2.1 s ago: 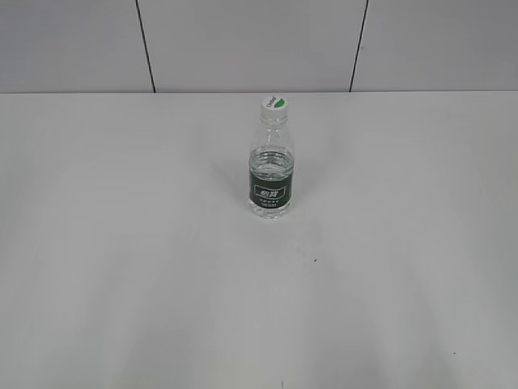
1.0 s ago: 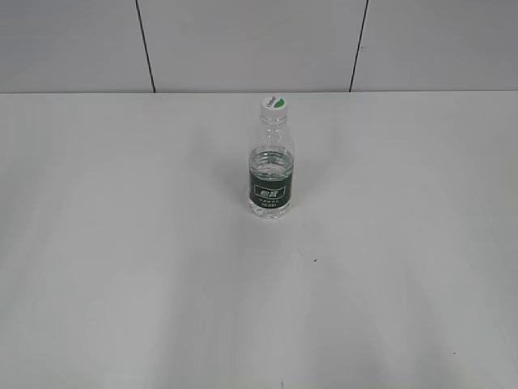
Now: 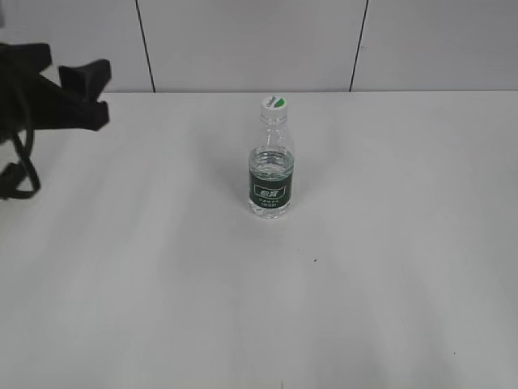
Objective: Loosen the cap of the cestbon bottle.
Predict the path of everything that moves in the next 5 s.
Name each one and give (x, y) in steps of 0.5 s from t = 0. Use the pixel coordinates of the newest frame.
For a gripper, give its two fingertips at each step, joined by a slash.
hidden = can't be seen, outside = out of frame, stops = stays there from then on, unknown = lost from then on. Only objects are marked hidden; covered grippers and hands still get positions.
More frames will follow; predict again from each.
robot's left gripper: (63, 55)/(104, 68) (154, 146)/(183, 161) (170, 168)/(195, 185) (194, 172)/(217, 192) (227, 172)/(251, 197) (255, 174)/(278, 197) (265, 164)/(288, 184) (272, 156)/(295, 177) (277, 161)/(300, 183) (283, 161)/(306, 182) (286, 160)/(305, 177)

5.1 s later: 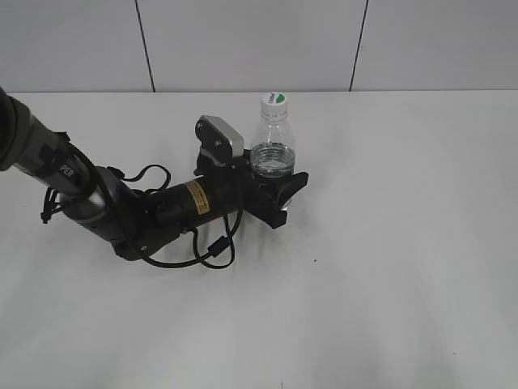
clear water bottle with green label: (272, 162) (275, 165) (266, 170) (261, 184) (259, 200) (258, 206) (257, 211) (254, 214) stops
white and green bottle cap: (274, 103) (278, 107) (270, 109) (266, 122) (265, 139) (261, 146) (260, 153) (256, 156) stops
robot's left gripper: (287, 160)/(305, 176) (289, 163)/(306, 178) (285, 167)/(299, 187) (276, 205)/(288, 228) (281, 217)/(291, 242) (278, 208)/(290, 229) (279, 216)/(289, 239) stops

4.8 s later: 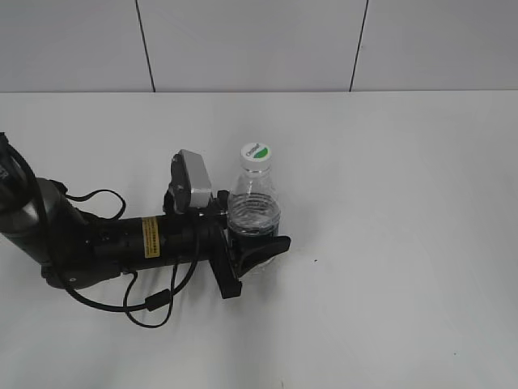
white and green bottle cap: (256, 156) (256, 156) (256, 156) (256, 156) (256, 156) (256, 156) (257, 156) (258, 156) (256, 156) (250, 147) (242, 134)
robot's right gripper: outside (493, 67)/outside (350, 64)/(401, 60) (252, 124)/(299, 113) (225, 158)/(272, 143) (235, 155)/(280, 138) (235, 164)/(280, 147) (245, 160)/(266, 150) (244, 167)/(253, 149) (252, 167)/(246, 146) (249, 159)/(236, 137)

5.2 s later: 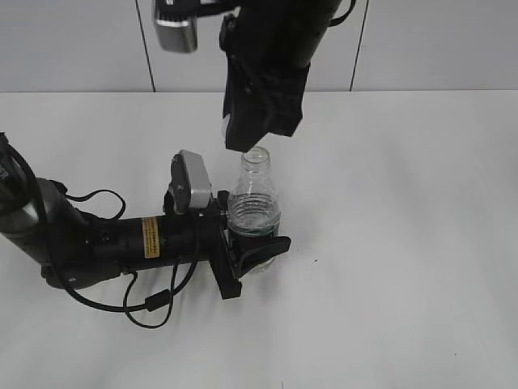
white and green bottle cap: (239, 128) (316, 88) (379, 150) (404, 207) (405, 223) (403, 232) (402, 242) stops
robot's left gripper: (277, 217)/(286, 241) (276, 217)/(286, 241) (276, 217)/(286, 241) (276, 217)/(286, 241) (277, 217)/(286, 241) (276, 217)/(286, 241) (276, 217)/(286, 240) (273, 214)/(286, 240) (265, 213)/(282, 243) (260, 173)/(280, 201) (260, 119)/(283, 139)
robot's right gripper: (236, 138)/(233, 115) (298, 76)/(316, 60) (374, 164)/(393, 154) (383, 222)/(401, 214) (394, 241)/(412, 234) (390, 247)/(407, 240) (380, 250)/(412, 238) (378, 250)/(413, 237) (378, 250)/(413, 237) (378, 251)/(413, 238) (380, 241)/(416, 228)

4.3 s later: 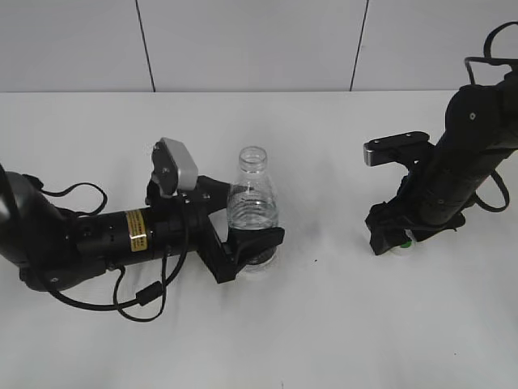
robot's left gripper: (259, 198)/(278, 228) (260, 143)/(282, 167) (255, 71)/(278, 89) (140, 2)/outside (30, 86)/(79, 84) (0, 130)/(50, 128) outside outside outside outside outside
robot's right gripper: (378, 251)/(413, 238) (378, 251)/(413, 238) (390, 219)/(427, 206) (413, 203)/(455, 188) (442, 181)/(486, 168) (486, 183)/outside (492, 184)/outside (506, 170)/outside outside outside outside

